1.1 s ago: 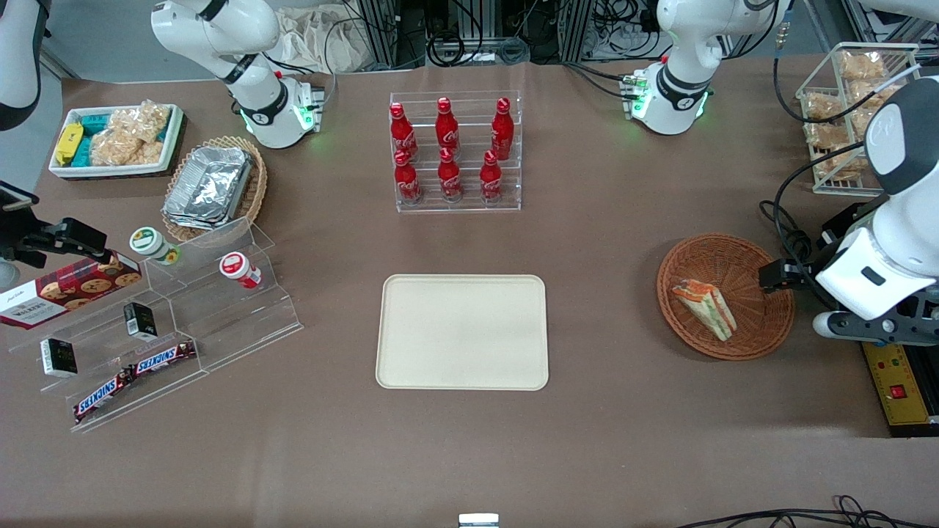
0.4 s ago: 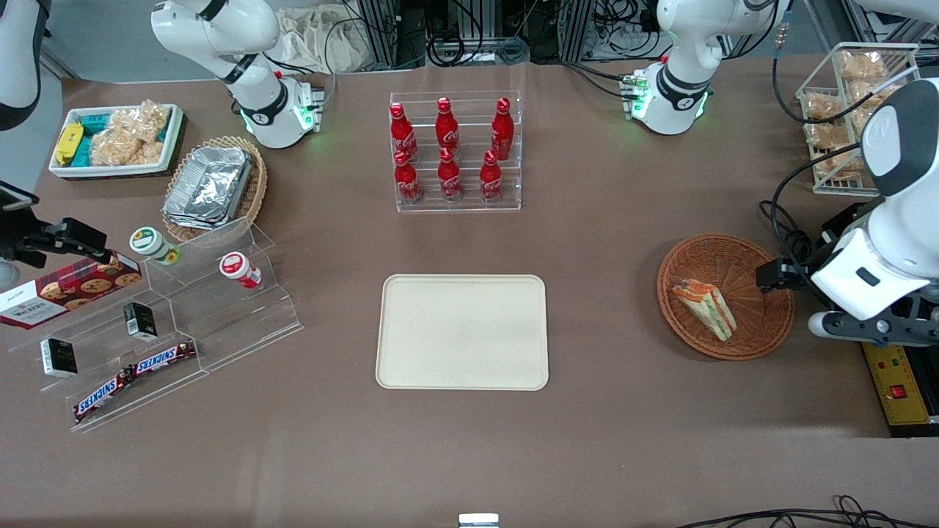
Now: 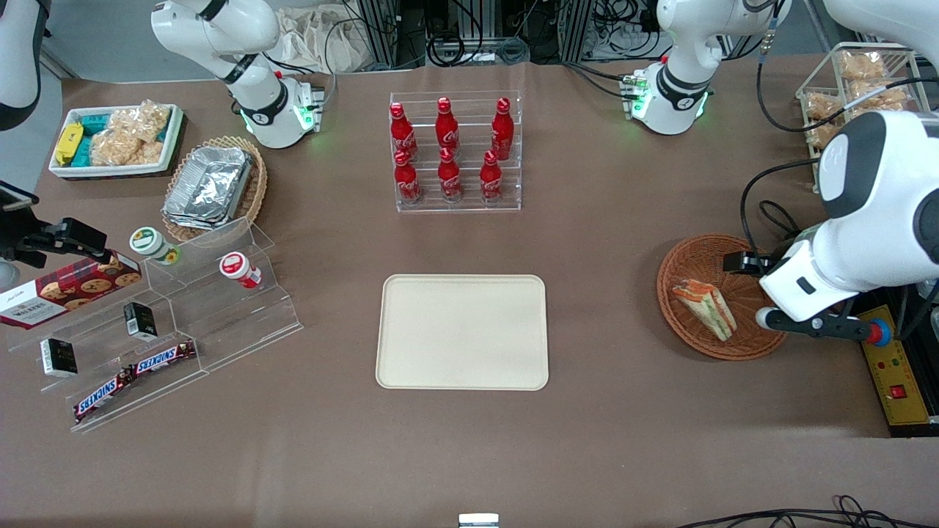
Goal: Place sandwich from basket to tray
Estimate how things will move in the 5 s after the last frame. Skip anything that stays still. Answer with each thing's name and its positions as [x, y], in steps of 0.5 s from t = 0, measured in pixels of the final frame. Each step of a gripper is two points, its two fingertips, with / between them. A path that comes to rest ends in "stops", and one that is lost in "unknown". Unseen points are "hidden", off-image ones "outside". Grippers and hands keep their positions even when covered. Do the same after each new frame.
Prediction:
wrapped triangular sandwich: [706, 308] [706, 308] [706, 308] [706, 308] [706, 308] [713, 302] [739, 292] [763, 287] hidden hidden hidden
gripper: [732, 275]/[787, 281] [730, 288]/[781, 290] [714, 323]/[754, 308] [704, 334]/[735, 310] [696, 323]/[725, 301] [708, 313]/[720, 305] [745, 295]/[755, 290] [721, 287]/[731, 285] [581, 309]/[589, 310] [526, 328]/[533, 329] [507, 331]/[526, 332]

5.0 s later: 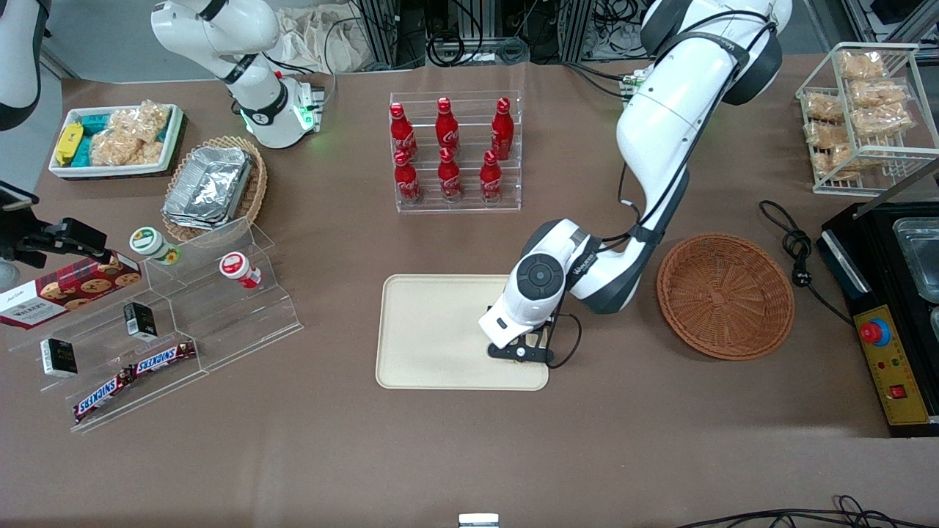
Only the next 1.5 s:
gripper: [507, 331]/[526, 332] [534, 318]/[578, 319] [623, 298]/[675, 304] [744, 284]/[805, 293]

